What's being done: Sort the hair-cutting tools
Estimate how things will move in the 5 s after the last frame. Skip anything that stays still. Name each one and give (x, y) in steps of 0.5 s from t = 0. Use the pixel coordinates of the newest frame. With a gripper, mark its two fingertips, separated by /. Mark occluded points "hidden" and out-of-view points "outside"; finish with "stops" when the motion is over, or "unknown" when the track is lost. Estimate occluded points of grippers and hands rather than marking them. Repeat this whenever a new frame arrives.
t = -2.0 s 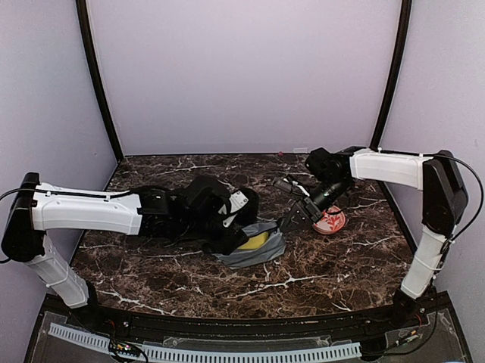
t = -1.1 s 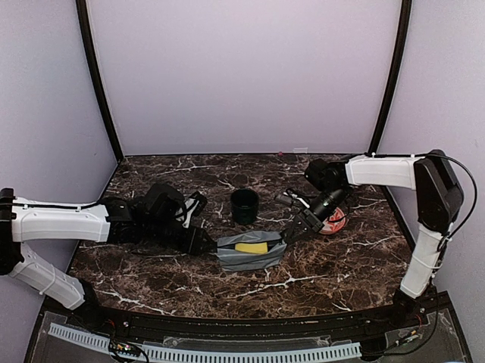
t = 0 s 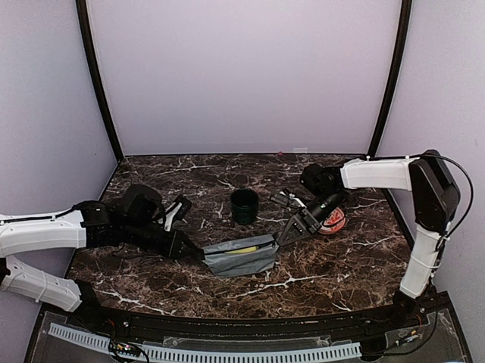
robot's left gripper: (195, 249)/(197, 250) (222, 219)/(234, 228) (246, 241)/(257, 255) (250, 243)/(259, 249) (245, 234)/(262, 251) (241, 220)/(258, 235) (239, 237)/(254, 250) (228, 226)/(245, 240) (249, 227)/(263, 234) (260, 246)/(270, 250) (268, 244)/(276, 247)

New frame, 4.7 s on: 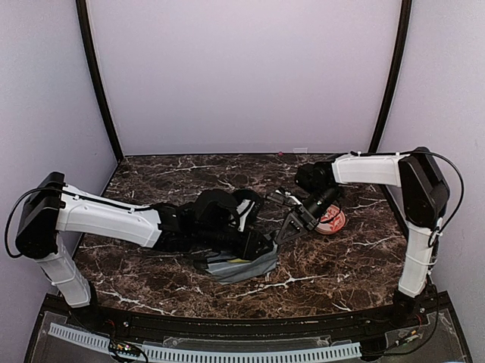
robot's left gripper: (263, 245)/(272, 249) (268, 243)/(276, 246) (265, 238)/(269, 239) (267, 244)/(274, 246) (267, 244)/(270, 245) (266, 243)/(267, 243) (266, 246)/(270, 247) (263, 244)/(272, 249) (267, 245)/(268, 246) (267, 243)/(267, 243) (261, 243)/(261, 243)

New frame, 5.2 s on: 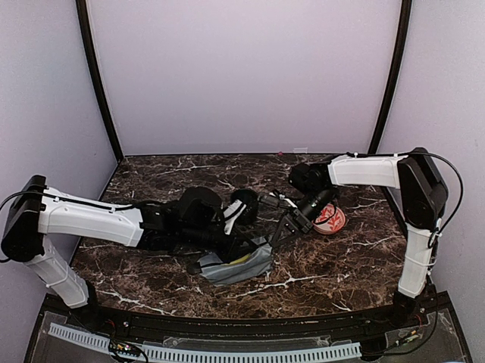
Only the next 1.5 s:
grey zipper pouch: (236, 262) (239, 260) (251, 250) (252, 250)
robot's left gripper: (254, 246)/(255, 247) (240, 254)/(241, 254) (222, 257)/(223, 257) (203, 198)/(229, 218)
robot's right gripper: (273, 245)/(273, 245) (278, 240)/(278, 240) (287, 232)/(287, 231) (295, 207)/(299, 198)

